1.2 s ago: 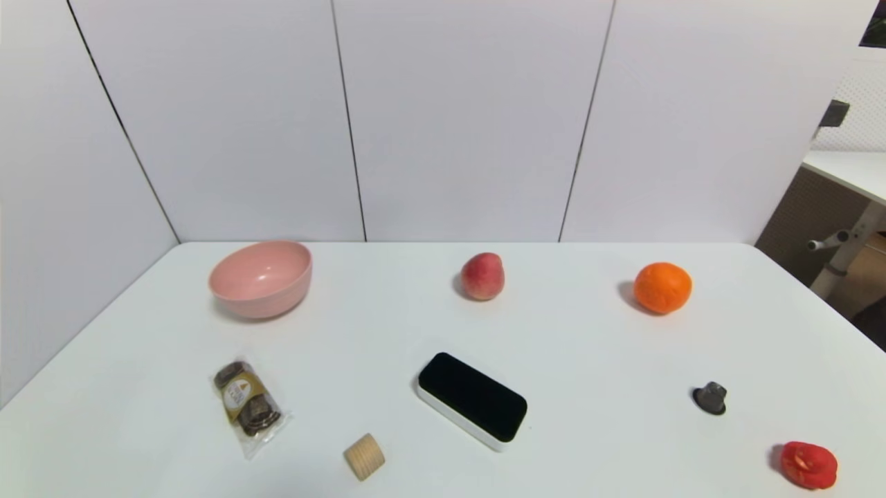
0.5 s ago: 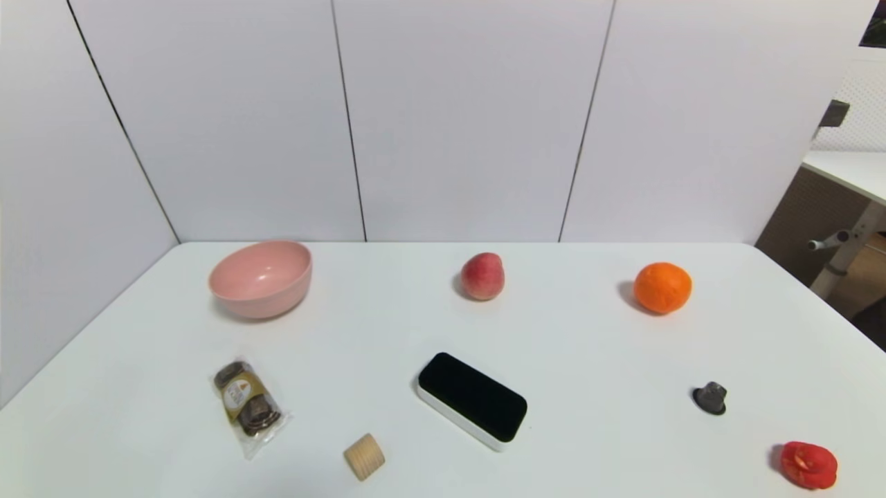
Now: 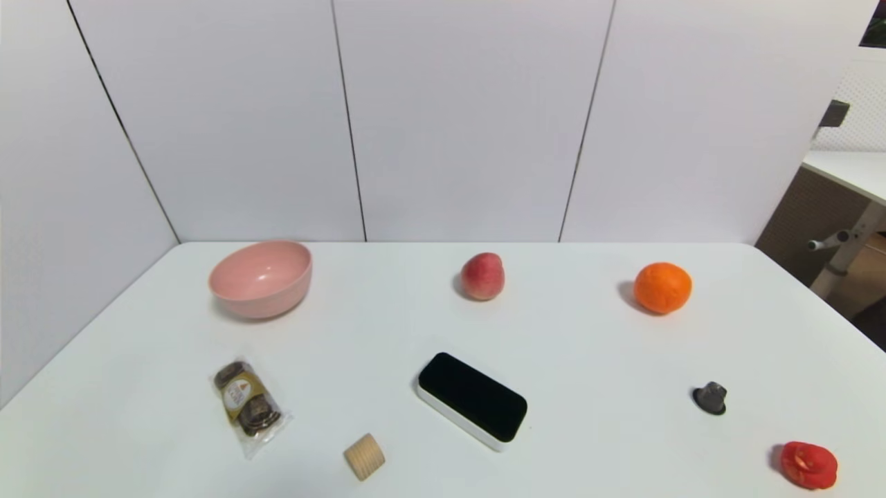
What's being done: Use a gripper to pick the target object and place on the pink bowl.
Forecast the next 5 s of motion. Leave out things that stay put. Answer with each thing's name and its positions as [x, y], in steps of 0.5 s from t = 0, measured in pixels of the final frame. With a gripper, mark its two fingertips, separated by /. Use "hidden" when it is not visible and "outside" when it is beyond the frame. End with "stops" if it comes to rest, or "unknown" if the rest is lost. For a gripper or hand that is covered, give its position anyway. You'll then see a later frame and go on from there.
robot's left gripper: outside outside/[25, 379] [111, 154]/[200, 196] [359, 181]/[418, 244] [481, 269]/[500, 365] [497, 343]/[479, 444] [502, 361]/[484, 445] [495, 369]/[479, 447] [494, 379]/[477, 454] [491, 396]/[481, 440] [489, 370]/[482, 413]

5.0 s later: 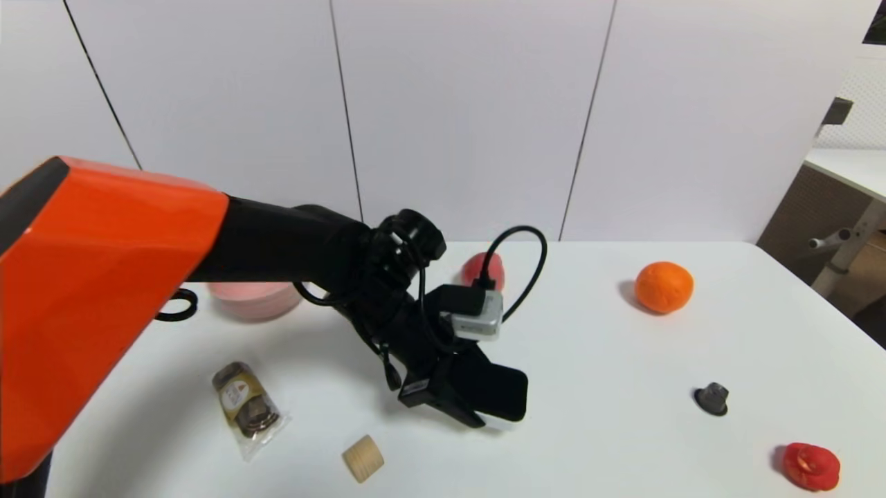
black and white eraser: [469, 385] [364, 272] [289, 235] [279, 250] [278, 268] stops
robot's left gripper: [489, 370]/[482, 413] [381, 258]/[383, 291] [294, 215]/[303, 238] [290, 232]/[298, 252] [286, 227]/[299, 257] [252, 171]/[275, 206] [111, 115]/[180, 143] outside/[90, 258] outside/[61, 463] outside outside

